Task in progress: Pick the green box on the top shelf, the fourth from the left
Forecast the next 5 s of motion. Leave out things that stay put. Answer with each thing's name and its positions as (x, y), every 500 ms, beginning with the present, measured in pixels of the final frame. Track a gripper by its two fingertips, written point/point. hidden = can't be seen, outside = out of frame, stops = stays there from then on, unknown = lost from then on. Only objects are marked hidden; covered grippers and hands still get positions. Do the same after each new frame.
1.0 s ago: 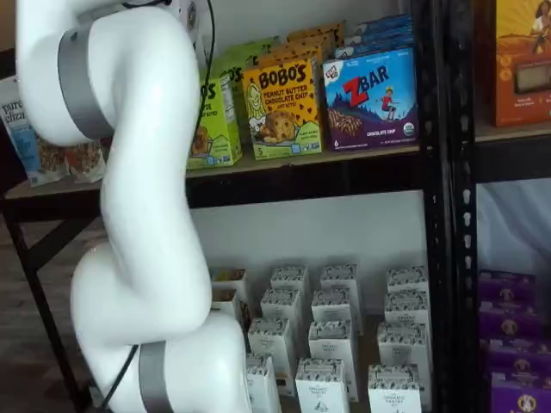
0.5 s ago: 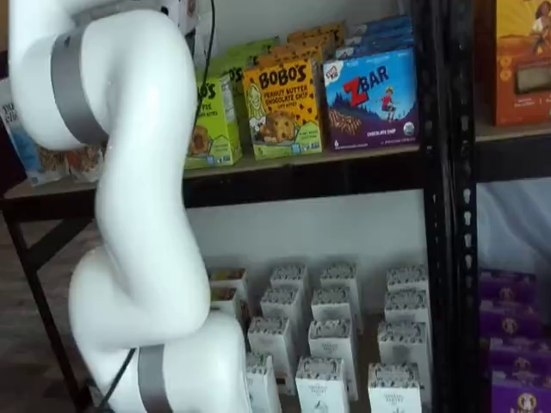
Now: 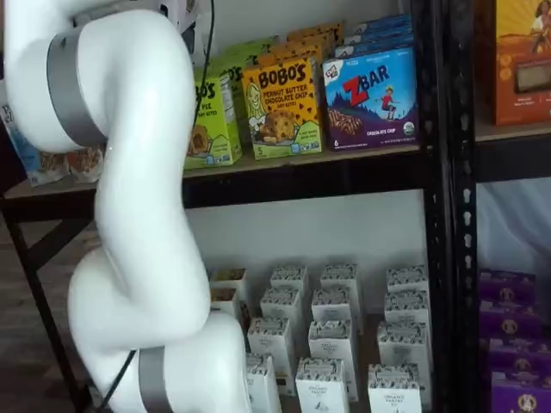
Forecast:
white gripper with black fingers: (177, 80)/(188, 56) (185, 80)/(195, 58) (192, 81)/(203, 61) (199, 82)/(210, 64) (201, 87)/(211, 70) (204, 92)/(213, 76) (204, 96)/(213, 80) (204, 102)/(212, 85) (204, 105)/(212, 90) (204, 106)/(210, 92) (204, 105)/(209, 95)

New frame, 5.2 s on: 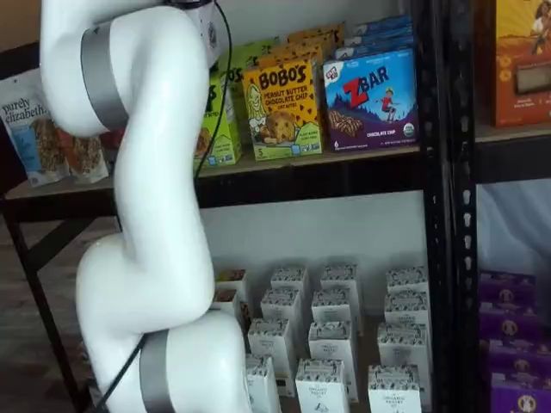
green Bobo's apple pie box: (201, 121) (201, 120) (201, 120) (199, 118) (196, 118) (196, 124) (201, 134) (208, 144) (213, 155) (215, 163) (217, 172)
white gripper with black fingers: (203, 105)/(208, 96) (203, 103)/(207, 96) (202, 103)/(206, 96) (201, 102)/(204, 94) (198, 103)/(202, 95) (199, 109)/(202, 100) (203, 118)/(207, 109) (210, 128)/(213, 119) (218, 141)/(221, 131) (221, 151)/(224, 141) (224, 161)/(226, 149)

